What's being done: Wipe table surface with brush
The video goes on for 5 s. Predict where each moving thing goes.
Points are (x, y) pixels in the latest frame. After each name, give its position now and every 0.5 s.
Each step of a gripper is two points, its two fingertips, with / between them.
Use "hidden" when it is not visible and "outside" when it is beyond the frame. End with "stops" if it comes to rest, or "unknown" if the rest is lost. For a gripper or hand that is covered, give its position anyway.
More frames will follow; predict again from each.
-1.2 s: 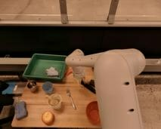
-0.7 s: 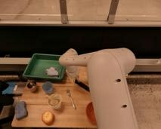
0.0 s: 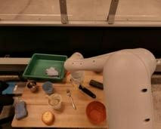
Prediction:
black-handled brush: (82, 88) (87, 83) (87, 85) (87, 87) (92, 86) (89, 83) (80, 82) (79, 87) (86, 87) (85, 85) (81, 85)
robot's right gripper: (80, 88)/(81, 87) (85, 83)/(87, 82) (78, 82)/(80, 80) (79, 87)/(81, 85) (91, 86)/(92, 85) (89, 82)/(90, 81) (76, 82)/(77, 80) (75, 86)/(76, 85) (85, 88)/(86, 87) (82, 85)/(83, 83) (76, 86)/(78, 84)

